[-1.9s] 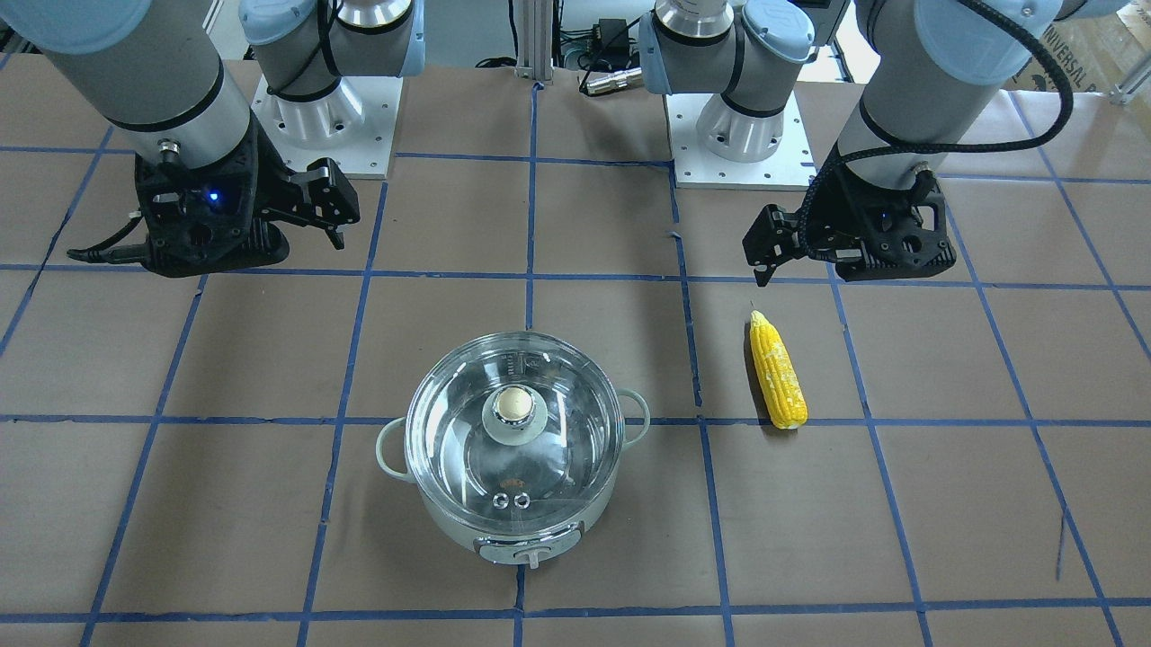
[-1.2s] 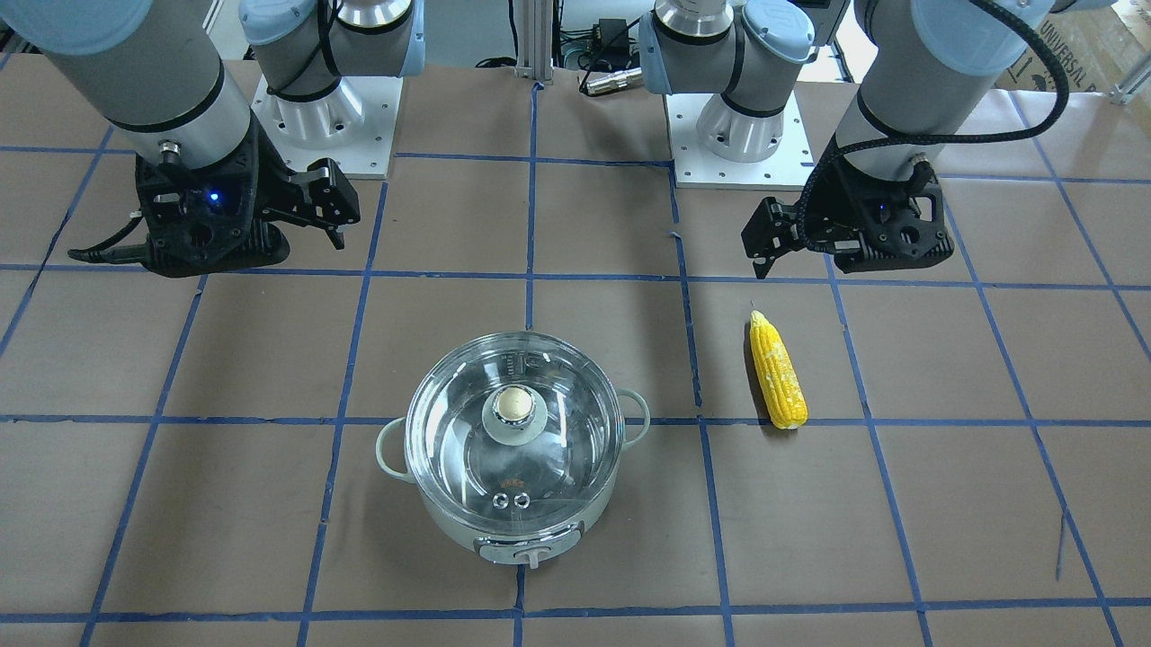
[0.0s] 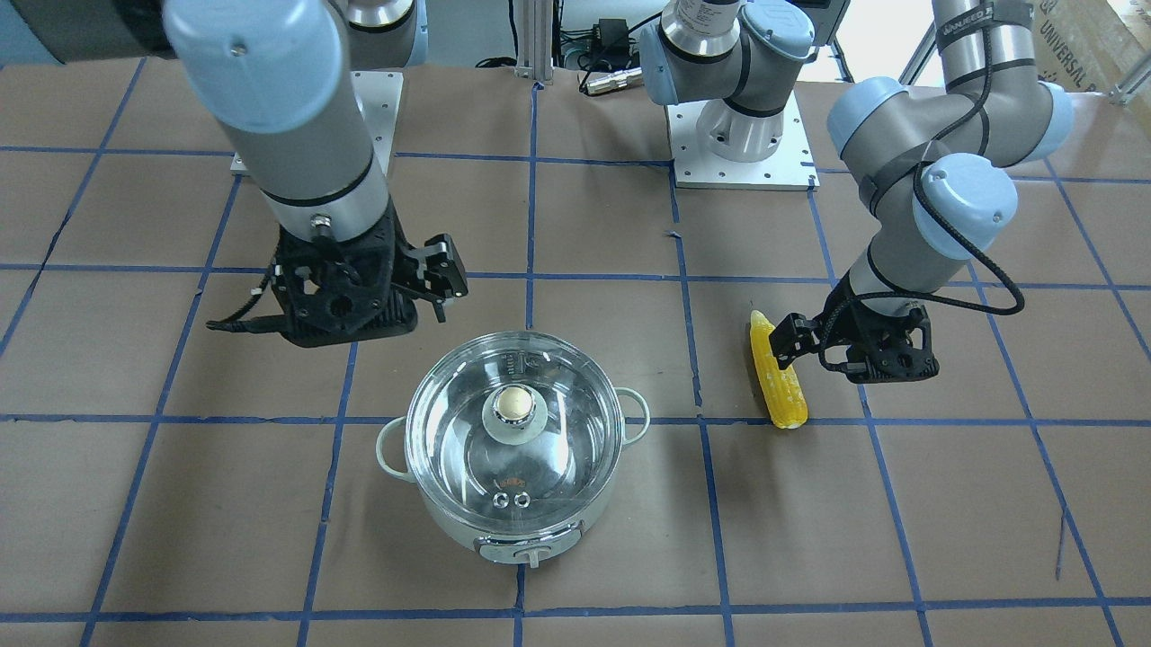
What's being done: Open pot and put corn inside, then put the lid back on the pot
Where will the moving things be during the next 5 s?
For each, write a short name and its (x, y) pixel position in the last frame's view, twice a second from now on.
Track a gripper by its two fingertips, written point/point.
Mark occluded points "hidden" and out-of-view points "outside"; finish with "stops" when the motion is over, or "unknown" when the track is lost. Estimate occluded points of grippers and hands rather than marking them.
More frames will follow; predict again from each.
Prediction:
glass pot lid: (514, 424) (514, 424) (514, 424) (514, 424) (509, 421) (503, 417) (445, 424) (342, 441) (238, 457) (189, 465) (190, 465)
yellow corn cob: (777, 370) (777, 371) (777, 373) (777, 374) (789, 355) (802, 336) (763, 336) (679, 352) (596, 368) (546, 393) (527, 427)
robot's left gripper: (843, 364)/(781, 369) (821, 375)/(764, 384) (812, 376)/(760, 387) (794, 387)/(769, 393) (816, 370)/(793, 376) (817, 349)/(800, 352) (814, 336)/(797, 339) (721, 326)/(702, 330) (601, 347)/(584, 351) (538, 415)/(520, 419) (537, 434)/(502, 443)
robot's right gripper: (453, 332)/(364, 344) (504, 374)/(419, 381) (530, 399)/(449, 404) (544, 415)/(470, 419) (534, 414)/(483, 418) (526, 407)/(482, 410) (464, 401)/(417, 403) (305, 432)/(255, 435) (208, 448)/(159, 451) (199, 453)/(150, 456) (200, 453)/(151, 456)

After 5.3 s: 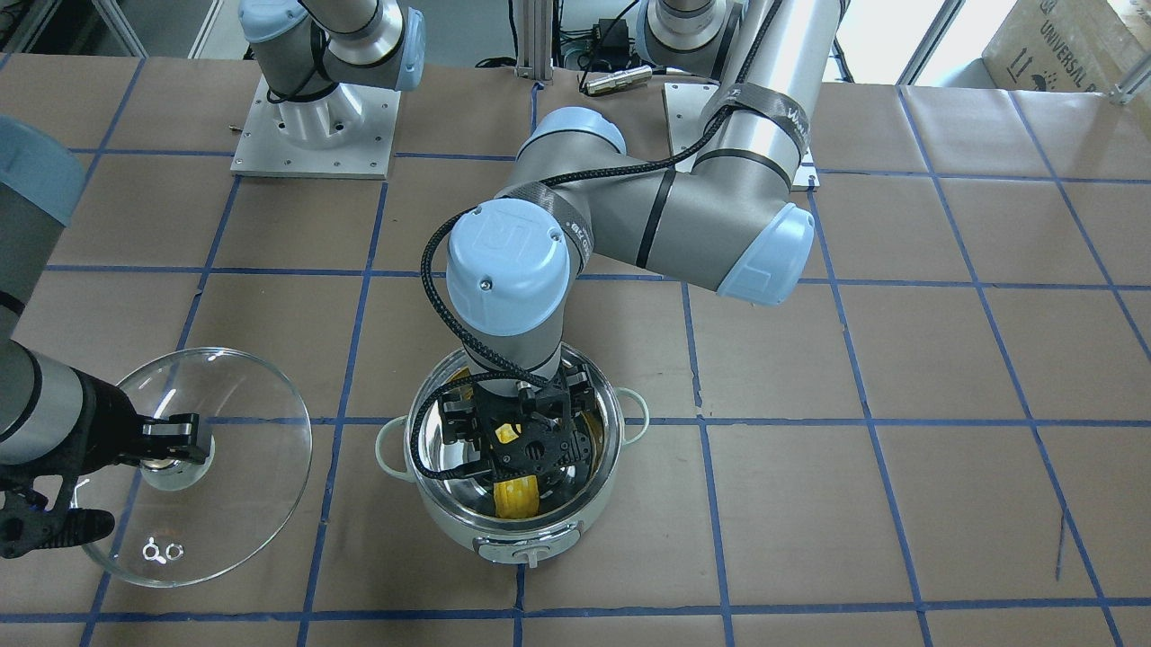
glass pot lid: (191, 465) (212, 457) (323, 441) (442, 423) (510, 415) (512, 420) stops
robot's left gripper: (556, 427)/(487, 444) (613, 432)/(531, 438) (753, 375)/(672, 378) (813, 296)/(735, 302) (817, 280)/(738, 287) (813, 272)/(732, 276) (814, 269)/(733, 273) (809, 259)/(729, 262) (803, 250)/(724, 253) (801, 240)/(723, 242) (805, 241)/(725, 244)
robot's right gripper: (201, 453)/(152, 456) (211, 445)/(160, 448) (354, 409)/(303, 411) (505, 388)/(459, 389) (532, 398)/(489, 402) (535, 404)/(492, 408) stops

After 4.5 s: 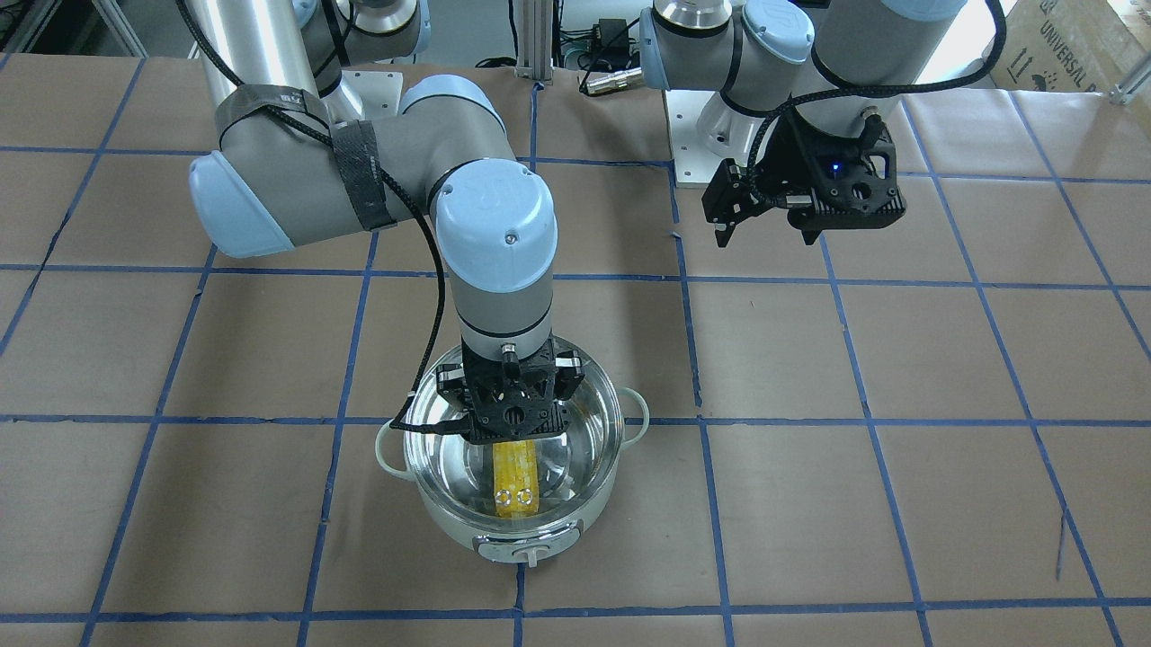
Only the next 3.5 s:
robot's right gripper: (534, 411)/(492, 415) (534, 413)/(488, 417) (490, 423)/(404, 427) (363, 335)/(268, 341) (294, 254)/(199, 255) (333, 236)/(242, 239) stops

